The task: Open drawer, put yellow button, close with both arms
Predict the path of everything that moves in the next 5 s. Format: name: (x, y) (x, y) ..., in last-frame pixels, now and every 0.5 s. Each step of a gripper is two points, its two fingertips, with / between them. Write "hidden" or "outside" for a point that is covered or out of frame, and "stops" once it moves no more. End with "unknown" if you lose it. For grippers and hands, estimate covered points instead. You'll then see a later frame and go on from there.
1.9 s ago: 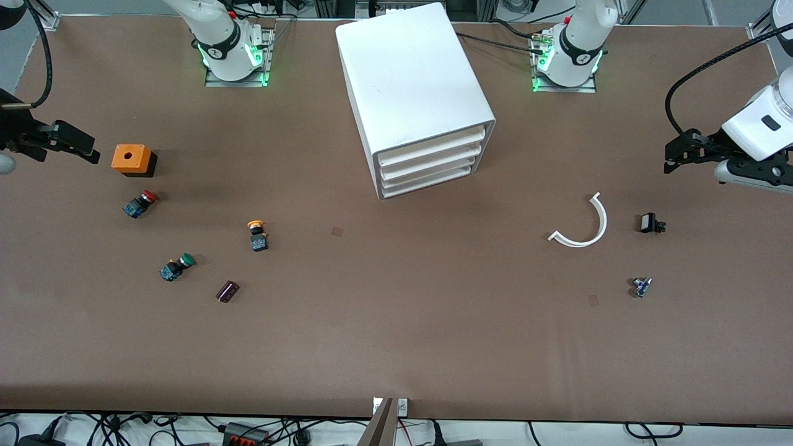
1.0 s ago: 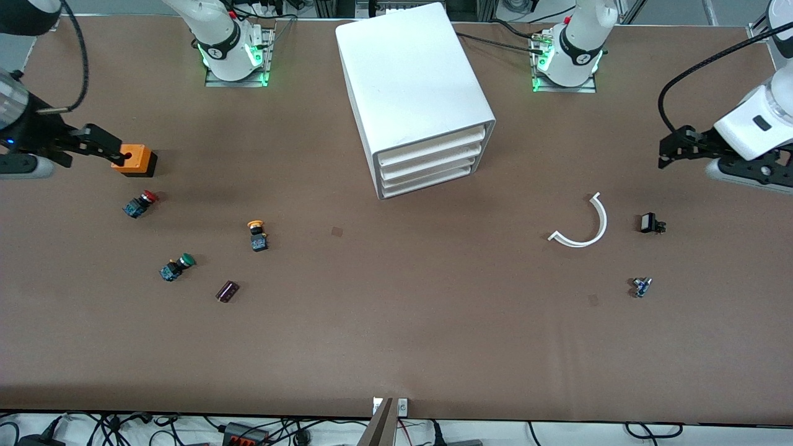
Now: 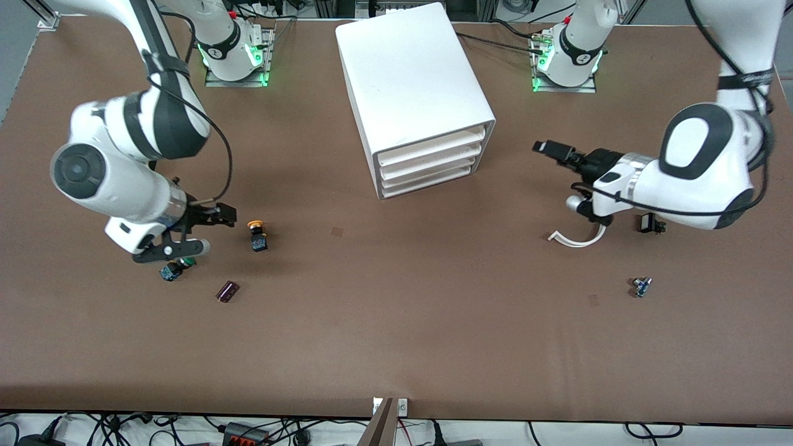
yellow push button: (258, 235) (258, 235) (258, 235) (258, 235) (258, 235) (258, 244) hidden (347, 222) (408, 190) hidden hidden
white plastic drawer: (416, 97) (416, 97) (416, 97) (416, 97) (421, 114) (432, 146) (435, 154) stops
robot's left gripper: (534, 146)/(556, 160) (475, 146)/(487, 165) (460, 134)/(469, 152) (457, 139)/(460, 145) (457, 146)/(459, 150) (473, 182)/(474, 186) (484, 194)/(490, 208) (517, 192)/(538, 208) (566, 204)/(603, 216) (604, 217)/(649, 227) (606, 218)/(652, 226)
robot's right gripper: (190, 229)/(230, 223) (226, 246)/(262, 239) (239, 251)/(271, 242) (242, 245)/(273, 237) (252, 240)/(266, 237) (249, 255)/(263, 251) (246, 269)/(264, 263) (323, 239)/(342, 229) (401, 192)/(419, 183) (424, 187)/(441, 180) (429, 184)/(445, 178)

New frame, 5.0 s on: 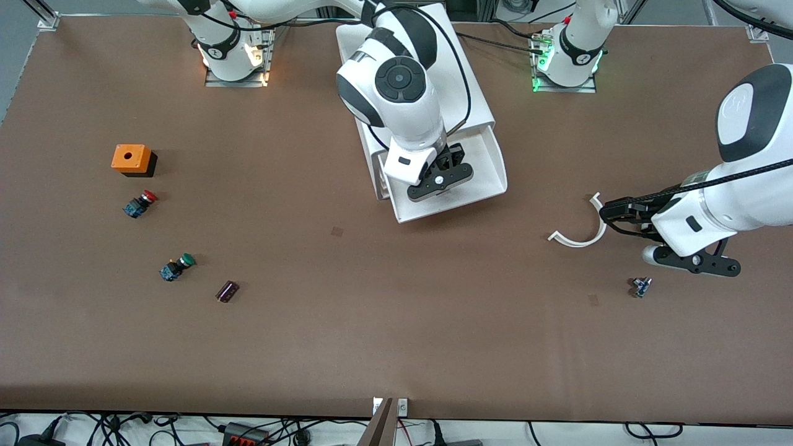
yellow push button: hidden hidden hidden (434, 185) (434, 185) (431, 180) (425, 167) hidden hidden hidden hidden
white plastic drawer: (435, 155) (435, 155) (435, 155) (435, 155) (435, 155) (433, 150) (428, 137) (422, 117) (418, 102) stops
robot's left gripper: (606, 218)/(652, 226) (606, 218)/(652, 226) (604, 220)/(649, 224) (556, 233)/(599, 230) (492, 236)/(531, 231) (453, 220)/(490, 215) (441, 208)/(476, 203) (423, 180)/(458, 174) (417, 165)/(452, 158) (419, 161)/(453, 154) (479, 208)/(516, 201)
robot's right gripper: (429, 185)/(445, 178) (426, 189)/(445, 183) (414, 192)/(454, 182) (336, 213)/(382, 208) (173, 258)/(219, 254) (89, 256)/(137, 256) (31, 228)/(84, 231) (10, 185)/(66, 187) (23, 167)/(77, 170) (41, 147)/(93, 149) (43, 148)/(94, 151)

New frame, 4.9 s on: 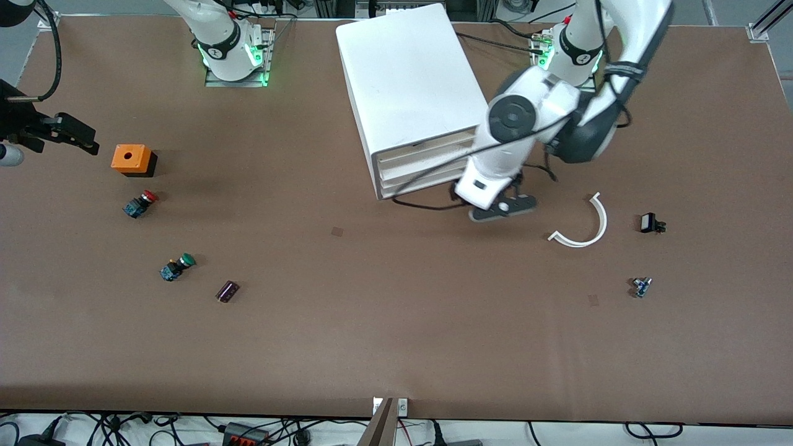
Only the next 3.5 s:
robot's left gripper: (463, 199)/(500, 191) (569, 223)/(613, 227) (635, 203)/(683, 213) (663, 177)/(713, 184) (653, 169)/(703, 177) stops

